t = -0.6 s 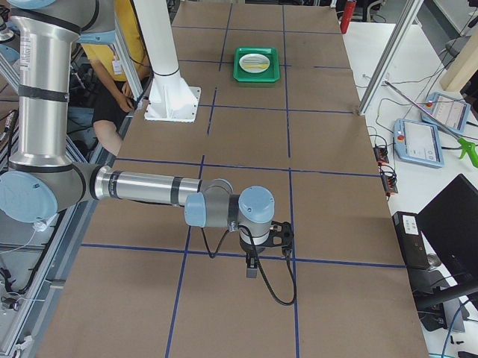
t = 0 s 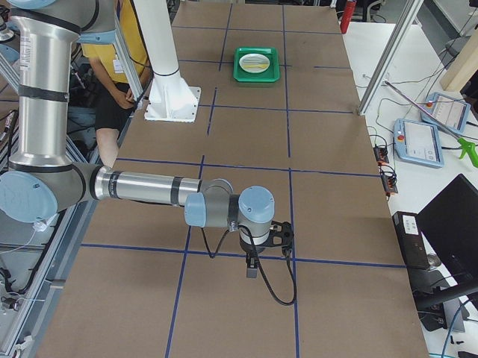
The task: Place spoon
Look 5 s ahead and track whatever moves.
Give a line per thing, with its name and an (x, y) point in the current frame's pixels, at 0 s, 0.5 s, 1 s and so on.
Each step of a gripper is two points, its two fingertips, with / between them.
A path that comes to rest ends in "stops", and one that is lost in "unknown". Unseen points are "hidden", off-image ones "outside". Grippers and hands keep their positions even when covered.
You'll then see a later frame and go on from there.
right gripper: outside outside outside (259, 55)/(259, 53) (255, 65)/(255, 63) (255, 68)/(255, 65) (254, 67)/(254, 65) (255, 68)/(255, 67) (256, 71)/(256, 69) (262, 58)/(262, 56) (268, 43)/(268, 41)

